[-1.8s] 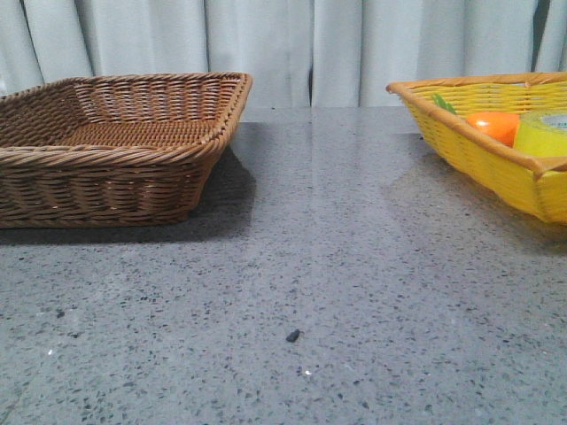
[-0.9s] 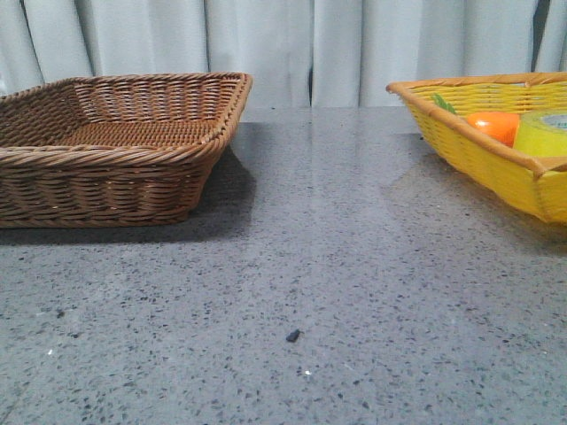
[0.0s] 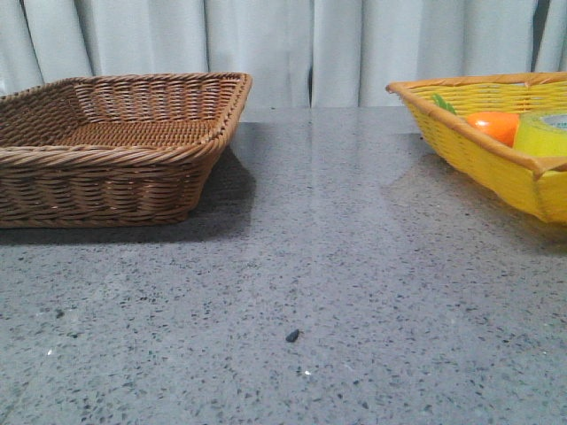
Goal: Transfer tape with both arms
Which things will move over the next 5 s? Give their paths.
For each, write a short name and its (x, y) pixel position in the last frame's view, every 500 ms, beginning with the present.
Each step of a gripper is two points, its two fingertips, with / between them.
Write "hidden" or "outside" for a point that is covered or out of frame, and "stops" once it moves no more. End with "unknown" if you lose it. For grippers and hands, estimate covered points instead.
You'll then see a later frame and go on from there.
yellow tape roll: (556, 146) (556, 146) (556, 146) (556, 146) (556, 146) (556, 146) (562, 149) (480, 55) (394, 97) (351, 170) (346, 183)
robot's right gripper: outside outside outside outside outside (530, 168)/outside (546, 178)/(558, 177) (474, 36)/(486, 36) (334, 131)/(345, 130) (307, 179)/(337, 174) (366, 25)/(367, 25)

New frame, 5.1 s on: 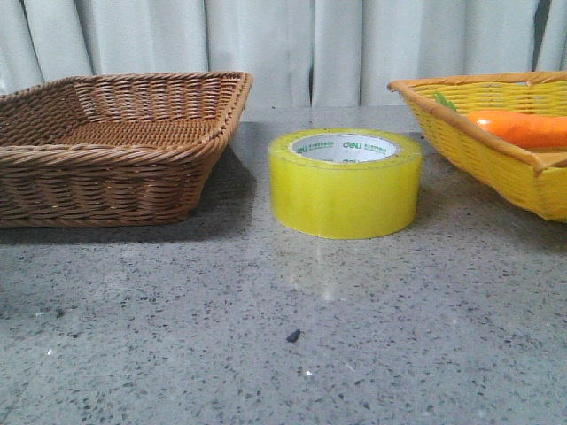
yellow tape roll: (346, 183) (346, 183) (346, 183) (346, 183) (336, 183) (257, 1) (96, 53) (119, 138) stops
robot's left gripper: outside outside (373, 138)/(428, 150) (388, 205)/(437, 227) (402, 215)/(424, 225) outside (172, 105)/(186, 109) (186, 162)/(206, 168) (162, 43)/(179, 45) outside outside

